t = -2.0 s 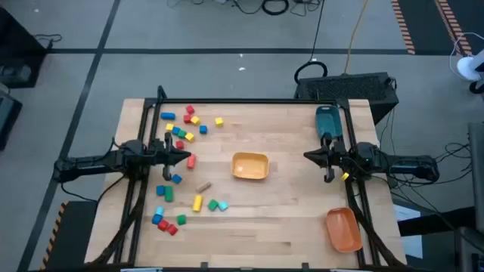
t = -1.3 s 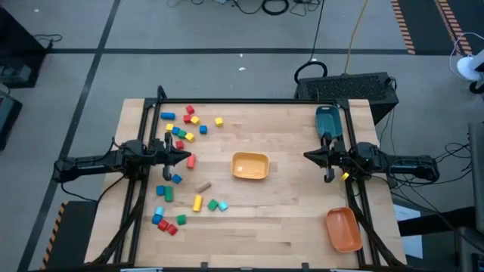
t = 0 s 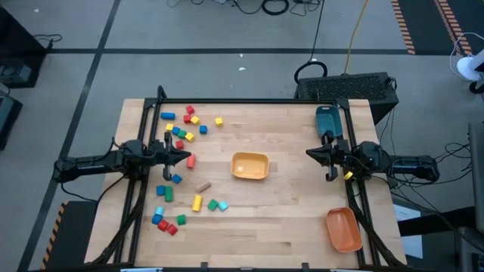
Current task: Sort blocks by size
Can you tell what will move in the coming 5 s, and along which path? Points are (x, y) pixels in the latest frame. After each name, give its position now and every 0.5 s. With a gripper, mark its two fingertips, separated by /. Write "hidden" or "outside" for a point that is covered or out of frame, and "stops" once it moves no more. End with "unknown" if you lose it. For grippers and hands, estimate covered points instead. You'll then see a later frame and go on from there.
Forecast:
robot's left gripper: (192, 154)/(192, 154) (191, 153)/(191, 154) (190, 146)/(190, 146) (188, 133)/(191, 138) (195, 123)/(199, 130) (211, 119)/(214, 127) (214, 122)/(218, 129) (214, 116)/(221, 129) (215, 118)/(224, 127) (215, 117)/(223, 124) (225, 126)/(228, 130)
robot's right gripper: (306, 152)/(306, 152) (304, 145)/(304, 144) (295, 139)/(297, 134) (269, 129)/(273, 122) (262, 130)/(266, 124) (265, 132)/(268, 124) stops

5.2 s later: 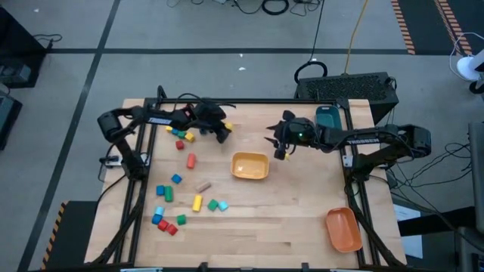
yellow cube: (228, 126) (237, 134) (238, 140) (239, 145) (241, 146) hidden hidden hidden hidden hidden hidden
robot's left gripper: (229, 127)/(232, 131) (239, 136)/(239, 140) (242, 145)/(241, 149) (242, 146)/(242, 150) (242, 146)/(241, 151) (237, 133)/(238, 138) (232, 129)/(233, 135) (223, 126)/(226, 133) (212, 127)/(217, 134) (202, 124)/(207, 132) (202, 122)/(203, 131)
robot's right gripper: (264, 138)/(266, 130) (256, 143)/(258, 128) (245, 151)/(243, 137) (239, 154)/(237, 141) (240, 148)/(239, 142) (267, 128)/(268, 122) (313, 122)/(317, 118) (326, 127)/(331, 123) (317, 127)/(326, 120) (311, 119)/(321, 113) (302, 123)/(312, 116)

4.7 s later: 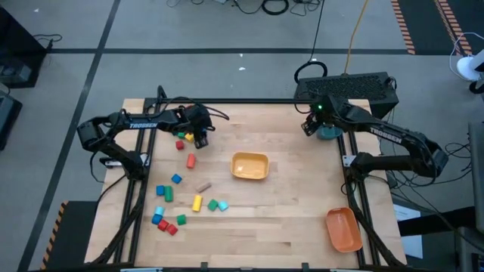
blue cube: hidden (205, 129) (206, 129) (209, 129) (210, 128) (213, 128) (228, 131) (239, 141) (243, 146) (245, 146) (248, 143)
robot's left gripper: (203, 124)/(205, 132) (202, 123)/(203, 131) (206, 121)/(207, 130) (211, 120)/(211, 129) (211, 123)/(211, 131) (213, 127)/(214, 132) (231, 129)/(232, 135) (241, 142)/(241, 147) (245, 145)/(245, 150) (246, 145)/(246, 150) (246, 141)/(247, 148)
robot's right gripper: (307, 121)/(316, 114) (301, 125)/(310, 117) (300, 126)/(309, 118) (300, 126)/(309, 118) (298, 126)/(307, 118) (274, 138)/(280, 128) (257, 151)/(258, 138) (250, 149)/(250, 137) (247, 152)/(245, 140) (243, 152)/(241, 141) (244, 146)/(244, 140)

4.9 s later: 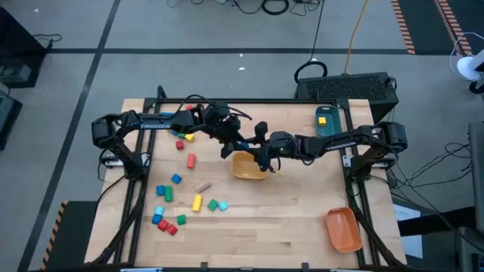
blue cube: (244, 145) (261, 136) hidden hidden hidden hidden hidden (322, 128) stops
robot's left gripper: (246, 142)/(246, 150) (238, 135)/(240, 143) (231, 134)/(233, 142) (222, 134)/(224, 142) (211, 129)/(214, 136) (207, 126)/(210, 133) (204, 125)/(208, 133) (200, 119)/(206, 126) (191, 105)/(198, 110) (187, 105)/(194, 110) (187, 107)/(193, 112)
robot's right gripper: (244, 147)/(243, 141) (261, 136)/(262, 131) (291, 123)/(294, 118) (317, 124)/(321, 120) (327, 125)/(332, 121) (324, 130)/(330, 126) (318, 127)/(326, 122) (303, 121)/(310, 115) (280, 118)/(287, 110) stops

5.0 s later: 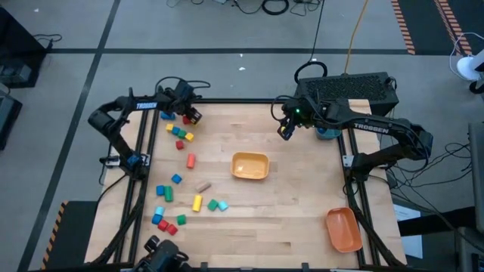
red cube: hidden hidden (209, 115) (228, 125) (245, 131) (248, 129) (250, 128) (254, 126) (256, 125) hidden hidden
robot's left gripper: (187, 107)/(193, 112) (193, 111)/(197, 115) (209, 114)/(212, 118) (235, 126)/(237, 130) (246, 130)/(247, 134) (247, 126)/(249, 130) (250, 128)/(252, 131) (250, 126)/(252, 132) (246, 125)/(248, 132) (239, 126)/(243, 133) (235, 125)/(240, 132)
robot's right gripper: (279, 121)/(285, 113) (272, 126)/(277, 117) (262, 132)/(266, 123) (252, 141)/(255, 130) (248, 137)/(253, 127) (247, 137)/(252, 126) (247, 133)/(252, 124) (249, 129)/(252, 124) (262, 125)/(266, 120) (293, 121)/(298, 116) (322, 120)/(327, 117)

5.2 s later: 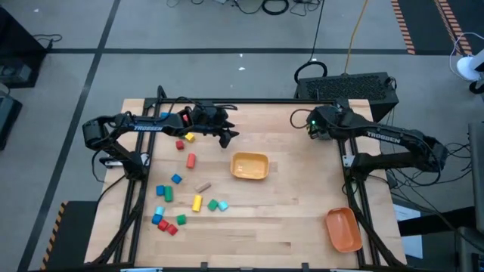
yellow cube: hidden hidden hidden hidden (195, 120) (195, 120) (196, 120) (200, 120) (222, 122) (244, 125) (251, 124)
robot's left gripper: (234, 126)/(239, 133) (228, 128)/(232, 136) (214, 128)/(219, 135) (201, 119)/(206, 128) (195, 116)/(198, 126) (195, 118)/(198, 127) (199, 120)/(200, 127) (203, 122)/(204, 127) (227, 121)/(229, 125) (247, 123)/(249, 127) (253, 123)/(255, 126)
robot's right gripper: (324, 121)/(329, 119) (327, 125)/(333, 122) (325, 124)/(334, 120) (307, 128)/(316, 122) (294, 133)/(302, 127) (293, 134)/(301, 128) (293, 134)/(301, 128) (281, 132)/(288, 124) (262, 141)/(266, 132) (252, 138)/(256, 128) (253, 130)/(259, 120)

